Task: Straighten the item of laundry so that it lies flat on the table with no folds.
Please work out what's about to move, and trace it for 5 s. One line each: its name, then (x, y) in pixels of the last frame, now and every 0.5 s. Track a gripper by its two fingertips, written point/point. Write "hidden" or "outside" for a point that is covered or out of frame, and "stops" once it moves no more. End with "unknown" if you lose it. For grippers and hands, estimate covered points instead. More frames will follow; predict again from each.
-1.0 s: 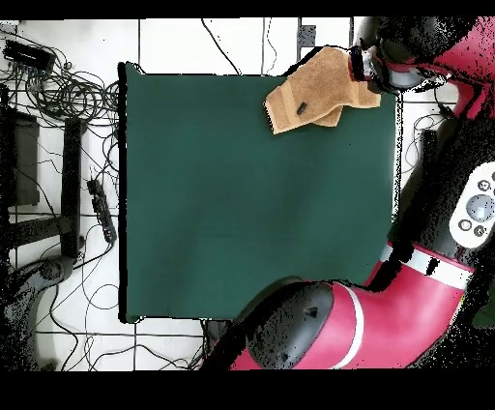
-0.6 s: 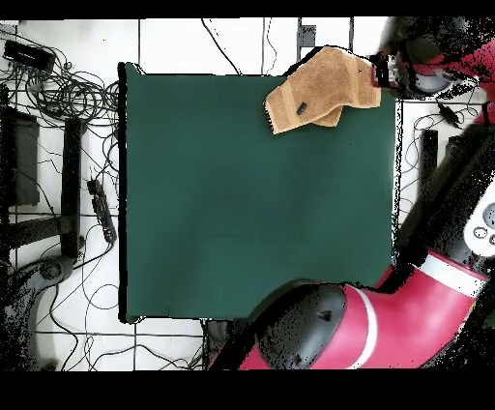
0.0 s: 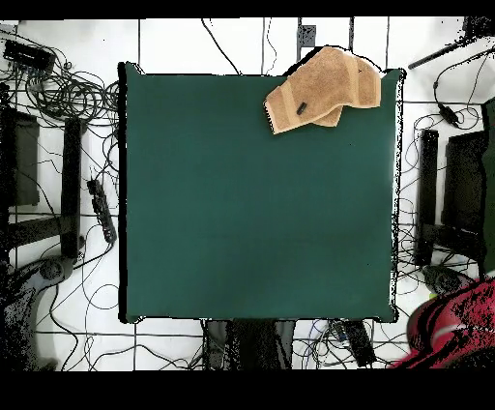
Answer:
gripper: outside outside (477, 145)/(477, 145) (462, 106)/(462, 106) (435, 57)/(435, 57) (393, 32)/(393, 32) (394, 38)/(394, 38) (442, 38)/(442, 38) (484, 61)/(484, 61) (486, 32)/(486, 32) (464, 86)/(464, 86)

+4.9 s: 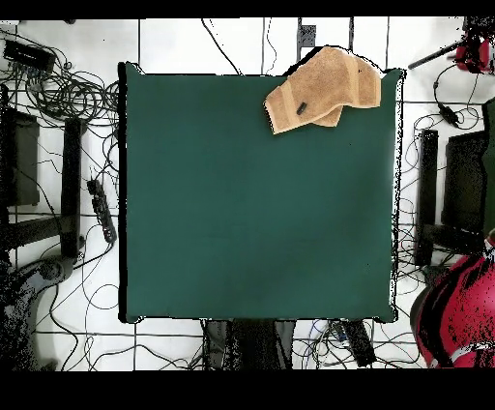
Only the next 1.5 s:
gripper: (470, 66)/(470, 66) (458, 107)/(458, 107) outside outside

